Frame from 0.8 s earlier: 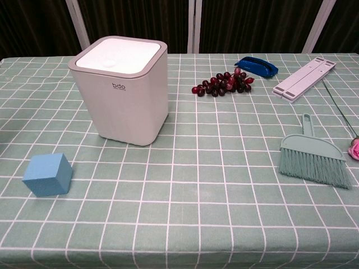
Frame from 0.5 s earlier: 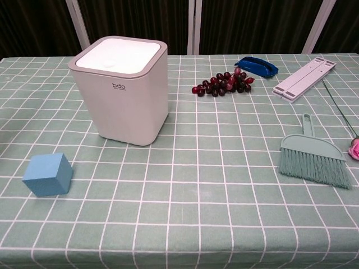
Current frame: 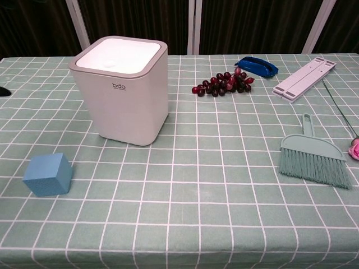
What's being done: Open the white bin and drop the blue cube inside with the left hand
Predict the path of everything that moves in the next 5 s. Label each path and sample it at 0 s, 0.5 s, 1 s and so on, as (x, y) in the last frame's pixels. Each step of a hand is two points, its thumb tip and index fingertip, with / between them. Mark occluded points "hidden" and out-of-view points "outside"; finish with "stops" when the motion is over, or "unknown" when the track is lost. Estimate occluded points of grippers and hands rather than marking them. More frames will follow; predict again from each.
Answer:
white bin lid: (118, 55) (118, 55) (119, 57) (128, 34) (131, 25) stops
blue cube: (48, 175) (48, 175) (48, 175) (48, 175) (48, 175) (48, 175) (43, 179) (8, 104) (56, 11) (119, 16) hidden
left robot hand: (11, 93)/(47, 0) (72, 117)/(124, 42) (73, 129)/(125, 60) (21, 133)/(51, 64) (17, 175)/(55, 108) (34, 201)/(73, 148) (45, 194)/(61, 163) (8, 118)/(19, 83) (59, 24)/(73, 0) (122, 30)/(129, 0) (73, 47)/(109, 0)

